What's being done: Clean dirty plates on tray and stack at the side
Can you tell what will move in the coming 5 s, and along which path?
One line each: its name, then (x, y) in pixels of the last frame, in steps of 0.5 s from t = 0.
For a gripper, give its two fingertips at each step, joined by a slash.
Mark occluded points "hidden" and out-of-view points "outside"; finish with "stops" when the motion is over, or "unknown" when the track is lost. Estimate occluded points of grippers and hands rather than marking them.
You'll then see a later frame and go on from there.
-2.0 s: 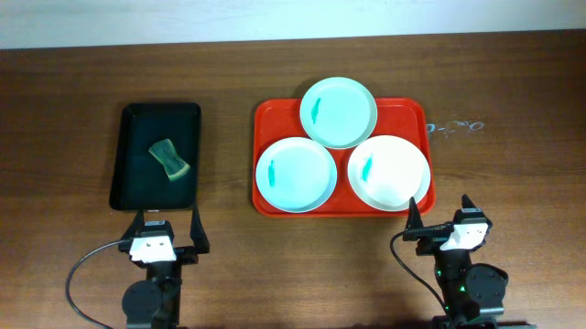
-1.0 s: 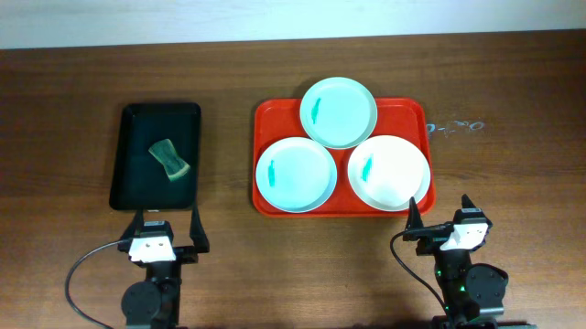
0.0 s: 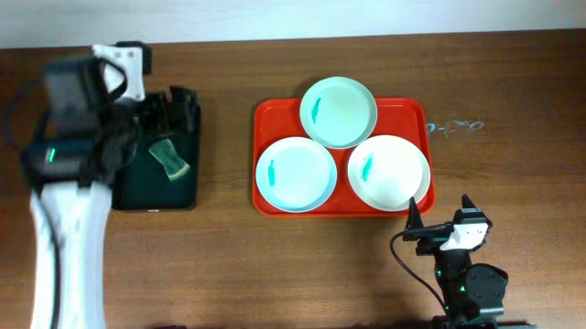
green and yellow sponge: (169, 159) (169, 159) (169, 160) (197, 140) (281, 163) (303, 176) stops
robot's left gripper: (142, 94)/(193, 94) (156, 163)/(185, 145) (170, 163)/(170, 163) (182, 148)/(182, 148) (296, 167)/(296, 167) (303, 176)/(311, 176) (249, 151)/(291, 144) (249, 162)/(279, 157) (252, 162)/(277, 158) (252, 162)/(277, 158) (277, 169)/(297, 168)
robot's right gripper: (413, 199)/(461, 196) (413, 199)/(461, 196) (413, 199)/(461, 196) (413, 199)/(461, 196) (413, 199)/(461, 196) (413, 199)/(461, 196) (413, 199)/(461, 196) (403, 219)/(434, 186) (342, 161)/(352, 161) (327, 165)/(338, 164) (329, 167)/(332, 167)

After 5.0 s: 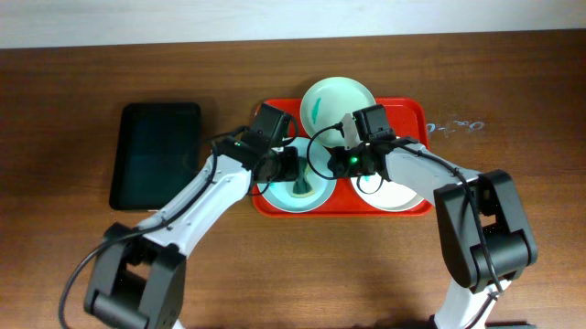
green and yellow sponge: (301, 176) (299, 178) (275, 173) (268, 167) (245, 155) (193, 151) (155, 162) stops
light blue plate: (296, 175) (295, 175) (293, 175) (290, 175) (292, 170) (298, 155) (315, 130) (369, 110) (502, 112) (497, 126) (494, 132)
robot's left gripper: (279, 168)/(299, 167) (301, 178)/(302, 178) (267, 156)/(267, 156) (258, 165)/(258, 165) (260, 185)/(260, 185) (170, 136)/(170, 136) (142, 163)/(169, 146) (136, 154)/(172, 130) (137, 155)/(172, 132) (136, 155)/(169, 133) (130, 167)/(162, 146)
robot's right gripper: (329, 167)/(332, 167) (328, 168)/(331, 168) (327, 168)/(330, 168) (326, 170)/(327, 170) (327, 168)/(327, 168) (333, 142)/(333, 142) (331, 106)/(331, 106) (422, 89)/(422, 89) (534, 142)/(534, 143) (471, 83)/(502, 98) (356, 107)/(373, 104)

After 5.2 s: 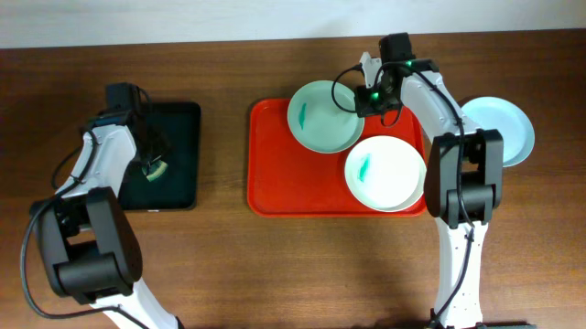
green and yellow sponge: (152, 164) (153, 164) (155, 168) (212, 163) (269, 157) (273, 149) (273, 147) (276, 137) (246, 149) (179, 159) (152, 165)
pale green plate: (326, 117) (304, 142) (301, 154) (299, 156) (297, 158) (295, 158) (294, 158) (291, 159) (294, 154) (300, 141) (310, 122)
robot's left gripper: (132, 170)/(164, 150) (133, 179)/(157, 162) (156, 169)/(156, 169) (243, 136)/(243, 136) (295, 156)/(295, 156) (287, 143)/(287, 143) (267, 146)/(267, 146) (280, 136)/(280, 136) (251, 143)/(251, 143) (165, 147)/(165, 147) (146, 168)/(149, 166)
robot's right gripper: (358, 109)/(358, 109) (338, 130)/(339, 130) (335, 146)/(335, 146) (329, 149)/(330, 148) (329, 149)/(329, 149) (328, 150)/(328, 150) (327, 150)/(327, 150) (325, 150)/(325, 150) (324, 149)/(324, 149) (338, 123)/(338, 123) (327, 96)/(327, 96)

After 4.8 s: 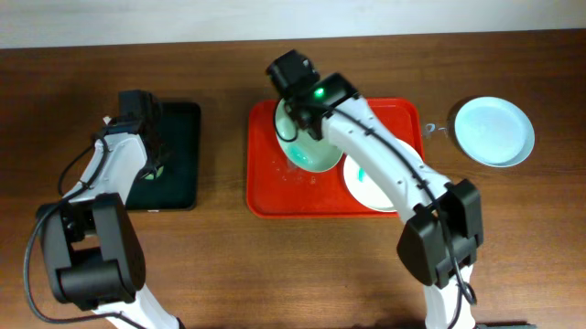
green and yellow sponge: (152, 164) (153, 163) (156, 149) (167, 147) (173, 146) (173, 146) (173, 146) (179, 146) (189, 145) (217, 143) (293, 148)
pale green plate: (309, 132) (329, 107) (412, 93) (464, 117) (495, 131) stops
white plate: (385, 174) (385, 174) (385, 174) (385, 174) (385, 174) (385, 174) (385, 174) (381, 174) (376, 174) (363, 175) (322, 157)
robot's left gripper: (148, 164)/(148, 164) (155, 168)/(155, 168) (159, 145)/(159, 145) (171, 144)/(171, 144) (171, 144)/(171, 144) (171, 144)/(171, 144) (171, 144)/(171, 144) (171, 144)/(171, 144) (173, 144)/(173, 144) (221, 144)/(221, 144) (295, 147)/(295, 147)
robot's right gripper: (336, 106)/(336, 106) (320, 91)/(320, 91) (483, 100)/(483, 100) (541, 137)/(550, 144) (425, 129)/(439, 131) (406, 166)/(423, 161) (397, 180)/(414, 179) (397, 149)/(415, 144) (398, 187)/(418, 185) (395, 175)/(398, 175) (350, 156)/(351, 156)

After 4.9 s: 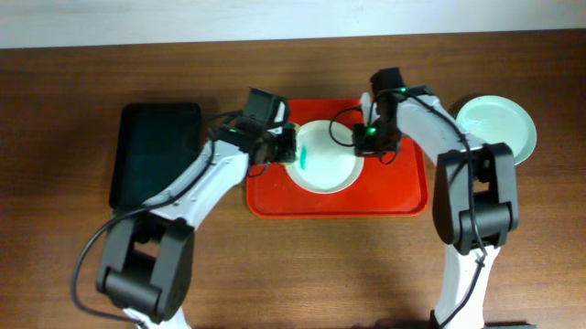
green and yellow sponge: (290, 145) (303, 158) (300, 154) (289, 167) (251, 133) (188, 159) (172, 158) (156, 157) (160, 153) (170, 150) (175, 148)
white plate: (324, 156) (314, 161) (309, 163) (309, 164) (305, 164) (305, 164) (305, 164) (305, 164) (322, 139) (342, 109) (363, 98)
black tray: (156, 156) (156, 156) (156, 156) (156, 156) (156, 156) (146, 155) (139, 154) (131, 152) (138, 150) (148, 147) (154, 146)
robot's left gripper: (290, 147)/(290, 147) (306, 159)/(306, 159) (305, 156)/(305, 156) (276, 170)/(276, 170) (241, 130)/(241, 130) (179, 161)/(179, 161) (162, 147)/(162, 147) (143, 153)/(143, 153) (179, 154)/(191, 141) (157, 165)/(184, 136) (157, 165)/(184, 136)
robot's right gripper: (356, 155)/(357, 155) (348, 157)/(348, 157) (345, 159)/(345, 159) (344, 160)/(345, 160) (342, 161)/(342, 161) (342, 161)/(342, 161) (342, 161)/(342, 161) (342, 161)/(342, 161) (343, 160)/(343, 160) (368, 116)/(368, 116) (371, 79)/(371, 79)

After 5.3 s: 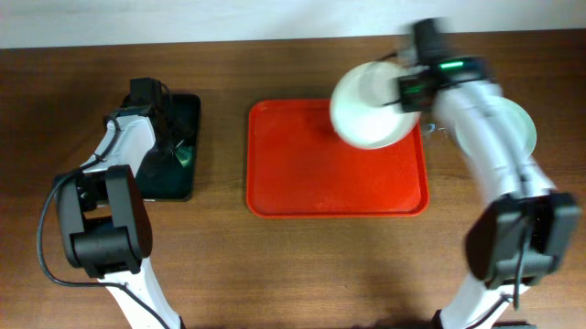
white plate: (375, 105) (512, 123) (495, 128) (495, 128) hidden hidden hidden (495, 128) stops
robot's left gripper: (157, 165)/(183, 136) (156, 165)/(183, 136) (156, 165)/(183, 136) (156, 165)/(183, 136) (156, 164)/(183, 136) (156, 164)/(183, 136) (156, 164)/(183, 135) (156, 164)/(183, 135) (147, 161)/(175, 132) (91, 135)/(133, 104) (107, 209)/(152, 189)
robot's right gripper: (427, 97)/(427, 97) (540, 148)/(542, 151) (432, 112)/(468, 128) (402, 128)/(446, 135) (418, 170)/(470, 176) (424, 191)/(475, 188) (406, 196)/(450, 190) (405, 200)/(448, 197) stops

